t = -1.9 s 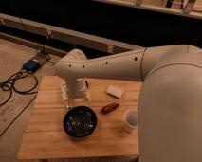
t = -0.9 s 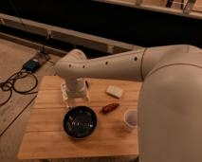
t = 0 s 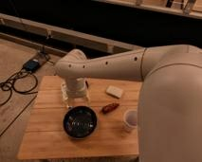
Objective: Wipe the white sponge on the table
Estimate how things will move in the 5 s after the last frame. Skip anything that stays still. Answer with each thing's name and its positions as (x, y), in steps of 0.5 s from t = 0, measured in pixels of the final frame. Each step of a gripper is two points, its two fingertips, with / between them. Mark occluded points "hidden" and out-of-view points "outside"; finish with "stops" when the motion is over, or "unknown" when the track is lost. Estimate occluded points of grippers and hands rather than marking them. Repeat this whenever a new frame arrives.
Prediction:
robot's right gripper: (70, 107)/(90, 105) (70, 107)/(90, 105) (71, 106)/(90, 104) (80, 99)/(98, 98) (94, 93)/(111, 89) (105, 92)/(118, 85) (109, 93)/(122, 86) (110, 96)/(121, 89) (111, 97)/(122, 89) (113, 97)/(123, 89) (118, 95)/(121, 93)

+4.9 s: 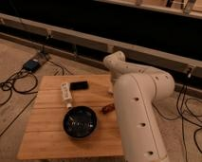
robot's right gripper: (117, 95)/(121, 92) (119, 95)/(120, 94) (121, 95)/(122, 94) (125, 91)/(126, 90) (122, 88)/(123, 87) (112, 87)/(113, 87) (106, 93)/(107, 92) (112, 100)/(113, 99) (125, 100)/(126, 99) (130, 94)/(131, 94) (124, 89)/(125, 89)

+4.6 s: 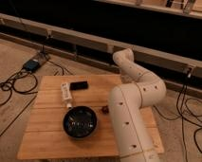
robot's right gripper: (129, 93)/(130, 93) (122, 89)/(123, 88) (111, 88)/(112, 87) (102, 90)/(103, 90) (102, 96)/(103, 95) (112, 99)/(113, 99) (119, 94)/(120, 94) (120, 93)/(121, 92) (120, 93)/(121, 92) (117, 94)/(124, 91) (113, 95)/(128, 88)

